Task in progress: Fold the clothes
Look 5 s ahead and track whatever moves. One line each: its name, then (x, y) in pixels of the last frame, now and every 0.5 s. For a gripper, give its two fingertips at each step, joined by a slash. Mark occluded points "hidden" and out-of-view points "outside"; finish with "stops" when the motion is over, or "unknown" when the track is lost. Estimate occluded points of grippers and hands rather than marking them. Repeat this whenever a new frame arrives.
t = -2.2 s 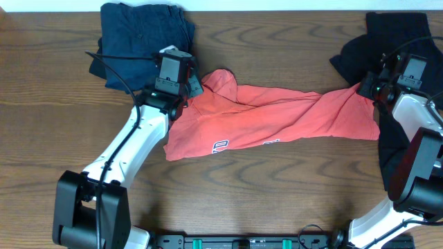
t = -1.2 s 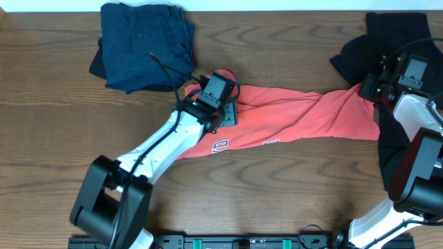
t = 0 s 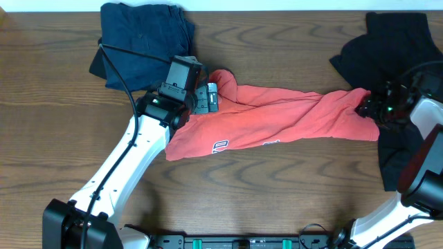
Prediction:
red printed t-shirt: (267, 118) (265, 118) (283, 119) (273, 120) (263, 120) (263, 120) (263, 120) (263, 120) (263, 120) (267, 118) (256, 116)
robot's left gripper: (180, 92)/(214, 91) (180, 92)/(214, 92) (180, 93)/(214, 92) (180, 93)/(214, 92) (180, 93)/(214, 92) (180, 94)/(214, 94) (199, 109)/(228, 114) (199, 121)/(222, 122) (211, 117)/(230, 118) (231, 109)/(235, 109) (213, 100)/(214, 100)
robot's right gripper: (357, 109)/(377, 120) (355, 113)/(355, 113) (387, 90)/(387, 90) (330, 92)/(330, 92) (280, 101)/(294, 99) (266, 108)/(274, 107) (317, 65)/(335, 65) (326, 70)/(346, 70) stops

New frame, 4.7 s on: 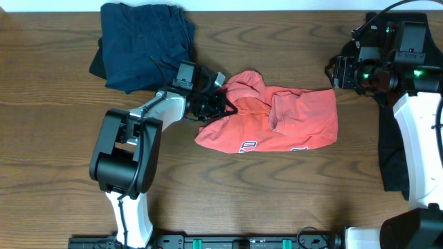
red printed t-shirt: (270, 118) (247, 114) (232, 112) (237, 111) (253, 110) (256, 109) (258, 109) (261, 108) stops
robot's left gripper: (234, 109)/(234, 108) (201, 94)/(202, 94) (193, 93)/(194, 93) (223, 94)/(224, 94) (262, 91)/(264, 91) (262, 94)/(263, 94) (262, 85)/(291, 88) (170, 46)/(203, 37) (134, 64)/(166, 50) (135, 67)/(168, 55) (136, 68)/(168, 56)
robot's right gripper: (326, 69)/(347, 69) (319, 74)/(320, 74) (271, 98)/(271, 98) (267, 108)/(267, 108) (267, 108)/(267, 108) (303, 52)/(304, 52) (364, 25)/(370, 25) (345, 39)/(353, 40) (249, 103)/(262, 87) (243, 115)/(247, 103) (244, 109)/(247, 102)

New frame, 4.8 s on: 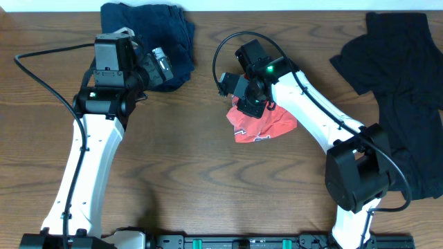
red printed t-shirt: (263, 107) (263, 107) (265, 108) (269, 109) (273, 111) (276, 112) (277, 112) (286, 113) stops
robot's right gripper: (244, 109)/(246, 102) (242, 111)/(250, 95) (247, 103)/(247, 102) (280, 91)/(280, 91) (310, 125)/(310, 125) (287, 97)/(302, 92) (276, 107)/(285, 105) (310, 111)/(311, 111) (303, 99)/(324, 96) (273, 102)/(284, 96) (287, 102)/(292, 100)

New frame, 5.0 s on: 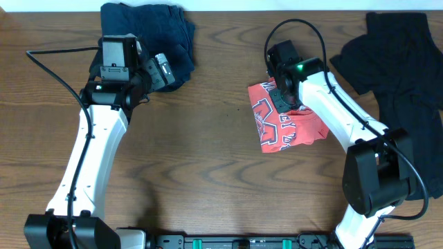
red printed t-shirt: (289, 113) (292, 112) (298, 110) (298, 110) (298, 110) (300, 111) (300, 111) (300, 111) (286, 106) (268, 99) (253, 93)
robot's left gripper: (137, 76)/(169, 63) (137, 76)/(169, 64) (137, 76)/(169, 64) (137, 76)/(169, 64) (137, 76)/(169, 64) (140, 79)/(171, 67) (204, 78)/(234, 78) (276, 100)/(300, 115) (267, 107)/(291, 123) (223, 78)/(249, 92) (206, 48)/(232, 67)
robot's right gripper: (286, 102)/(292, 100) (319, 94)/(319, 94) (313, 97)/(335, 95) (302, 106)/(319, 103) (324, 116)/(324, 116) (322, 115)/(342, 117) (347, 41)/(381, 45) (355, 46)/(388, 52) stops

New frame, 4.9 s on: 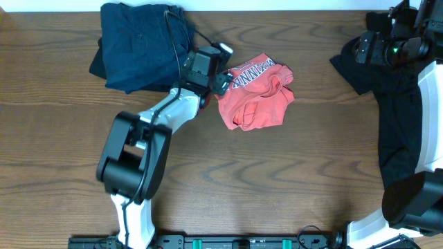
red printed t-shirt: (253, 93) (253, 93) (252, 90) (250, 86) (248, 82) (248, 82) (248, 82) (245, 80) (241, 78) (236, 76) (226, 51)
robot's left gripper: (199, 51)/(225, 69) (260, 88)/(275, 117) (265, 99)/(276, 125) (271, 92)/(271, 93) (265, 83)/(267, 86) (267, 90)/(278, 114) (275, 77)/(286, 103) (269, 94)/(281, 116) (261, 91)/(269, 102) (258, 89)/(259, 90) (245, 36)/(247, 38)
robot's right gripper: (354, 47)/(388, 54) (354, 47)/(388, 53) (352, 47)/(385, 54) (352, 47)/(385, 54) (352, 48)/(384, 54) (352, 47)/(384, 54) (346, 46)/(378, 52) (342, 46)/(374, 51) (340, 48)/(372, 52) (340, 46)/(372, 50) (341, 44)/(373, 48)

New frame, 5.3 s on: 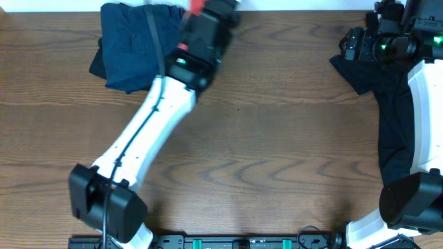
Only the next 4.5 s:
red printed t-shirt: (197, 24) (126, 21) (110, 31) (121, 34) (134, 35) (142, 36) (146, 37) stops
robot's left gripper: (199, 12)/(202, 13) outside (97, 10)/(100, 11) (141, 14)/(143, 15) (161, 7)/(183, 8) outside (100, 23)/(131, 12) (109, 34)/(138, 23) (105, 4)/outside (128, 27)/(163, 20)
robot's right gripper: (341, 43)/(373, 47) (340, 43)/(371, 47) (339, 45)/(370, 49) (339, 47)/(369, 51) (340, 42)/(370, 46) (337, 43)/(368, 46) (326, 42)/(357, 44) (326, 40)/(357, 42) (323, 47)/(358, 48) (316, 53)/(351, 49)

